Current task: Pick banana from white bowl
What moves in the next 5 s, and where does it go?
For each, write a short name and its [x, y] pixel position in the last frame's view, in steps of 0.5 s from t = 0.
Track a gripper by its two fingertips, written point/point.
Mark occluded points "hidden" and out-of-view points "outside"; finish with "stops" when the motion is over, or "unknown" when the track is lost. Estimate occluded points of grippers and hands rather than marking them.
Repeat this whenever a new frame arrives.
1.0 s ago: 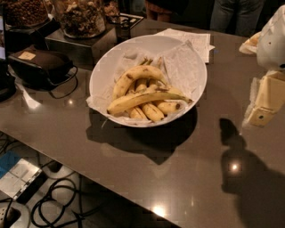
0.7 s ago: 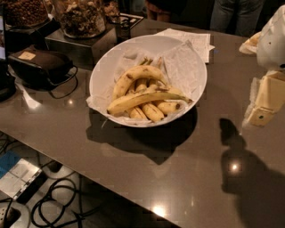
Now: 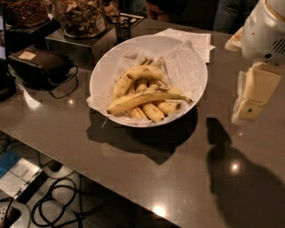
robot gripper with beige fingers: [239, 122]/[227, 47] [222, 115]/[209, 41] [209, 108]/[197, 35] [195, 106]/[189, 38] [179, 104]/[178, 41] [171, 104]/[171, 44] [163, 101]/[165, 46] [161, 100]/[163, 48] [159, 100]/[161, 50] [159, 99]/[160, 55] [157, 101]/[159, 59]

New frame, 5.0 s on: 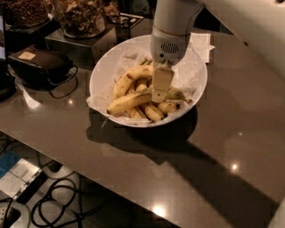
long yellow banana: [146, 98] [146, 98] [146, 98] [146, 98] [146, 98] [145, 97] [142, 93] [138, 91] [132, 89] [130, 85] [119, 80]
robot gripper with beige fingers: [157, 101]/[159, 59] [158, 104]/[159, 65] [157, 108]/[159, 71] [158, 106]/[159, 78] [158, 104]/[159, 84] [158, 102]/[159, 88] [156, 98]/[157, 84] [152, 96]/[154, 81] [145, 93]/[147, 77] [143, 90]/[145, 74] [133, 85]/[135, 68]

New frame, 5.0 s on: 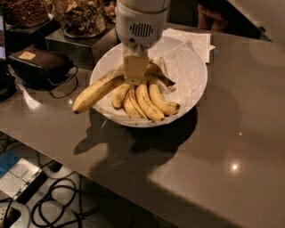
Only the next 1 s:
long yellow banana: [119, 80] [100, 75] [77, 76]
robot gripper with beige fingers: [133, 85]/[135, 68] [114, 79]/[117, 62] [92, 78]/[96, 61]

